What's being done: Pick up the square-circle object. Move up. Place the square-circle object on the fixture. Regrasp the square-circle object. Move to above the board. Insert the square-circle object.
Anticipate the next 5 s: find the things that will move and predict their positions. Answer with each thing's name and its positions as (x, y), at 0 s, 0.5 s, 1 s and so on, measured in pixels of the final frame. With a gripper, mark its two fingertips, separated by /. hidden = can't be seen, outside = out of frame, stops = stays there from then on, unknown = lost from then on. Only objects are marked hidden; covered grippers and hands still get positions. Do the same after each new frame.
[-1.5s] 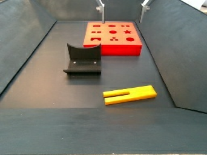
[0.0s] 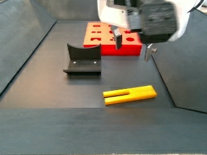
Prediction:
yellow two-pronged peg: (130, 95) (130, 95) (130, 95) (130, 95) (130, 95) (130, 94) (129, 93) (128, 92) (129, 89) (130, 79) (132, 68)
gripper: (120, 49)/(145, 59) (123, 55)/(143, 69) (116, 72)/(131, 89) (112, 80)/(121, 100) (108, 83)/(113, 104) (109, 84)/(113, 104) (109, 88)/(111, 98) (110, 88)/(112, 98) (109, 85)/(111, 95) (109, 75)/(111, 85) (109, 64)/(111, 73)

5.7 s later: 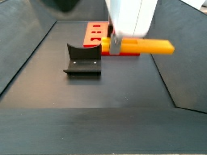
yellow two-pronged peg: (137, 46) (117, 24) (96, 13) (89, 12) (81, 10) (82, 9) (83, 22) (85, 36) (84, 42) (84, 47) (84, 49)
gripper: (111, 42)/(114, 51) (94, 23)/(99, 30) (76, 14)/(84, 20) (61, 14)/(72, 19) (71, 20)/(84, 23) (75, 20)/(88, 20) (77, 23)/(90, 22) (79, 43)/(91, 43) (79, 59)/(89, 59) (72, 64)/(95, 64) (69, 51)/(93, 52)

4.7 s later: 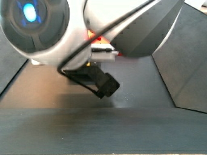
gripper: (71, 60)/(94, 60) (67, 45)/(93, 45) (72, 39)/(98, 39) (88, 38)/(115, 38) (103, 38)/(128, 40) (106, 32)/(127, 37) (109, 30)/(125, 36) (111, 32)/(121, 37) (112, 33)/(117, 35) (110, 34)/(112, 34) (103, 34)/(102, 35)

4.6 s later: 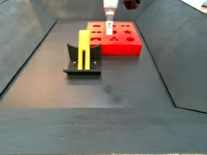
yellow two-pronged peg: (84, 49) (84, 49) (84, 49) (84, 48) (83, 47) (83, 42) (84, 24) (85, 6) (104, 1) hidden hidden
gripper: (109, 34)/(110, 35) (101, 34)/(100, 35) (94, 35)/(92, 35) (89, 35)/(86, 35) (86, 34)/(82, 35) (84, 33)/(82, 33) (85, 13)/(83, 10) outside outside outside outside

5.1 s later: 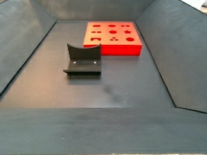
yellow two-pronged peg: hidden hidden hidden (125, 0) (124, 0) (123, 3) (123, 7) (126, 9) (127, 10) (127, 12) (127, 17)
gripper: outside outside outside outside outside outside outside outside outside outside/(128, 2) (126, 7)/(127, 10)

